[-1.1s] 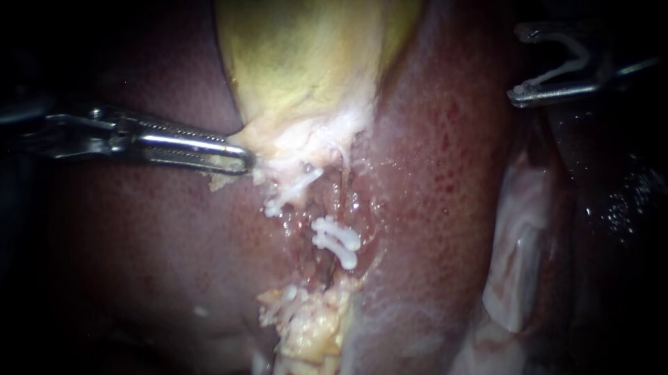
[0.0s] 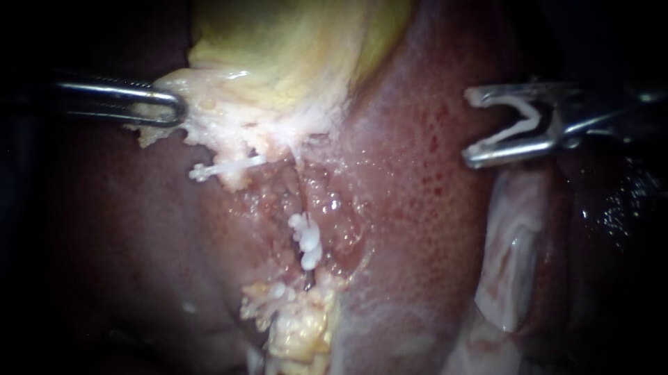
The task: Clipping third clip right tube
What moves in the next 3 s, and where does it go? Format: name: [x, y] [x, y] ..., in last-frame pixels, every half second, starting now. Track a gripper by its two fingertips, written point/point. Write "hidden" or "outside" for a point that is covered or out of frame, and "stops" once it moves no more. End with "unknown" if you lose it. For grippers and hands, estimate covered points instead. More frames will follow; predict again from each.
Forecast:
white surgical clip: [503, 123] [431, 157] [358, 192] [325, 192] [310, 203] [299, 192] [295, 181]
right gripper: [467, 96]/[466, 159] [396, 132]/[392, 193] [326, 168]/[318, 226] [295, 171]/[289, 222] [271, 183]/[273, 233] [258, 175]/[260, 218] [254, 175]/[255, 198]

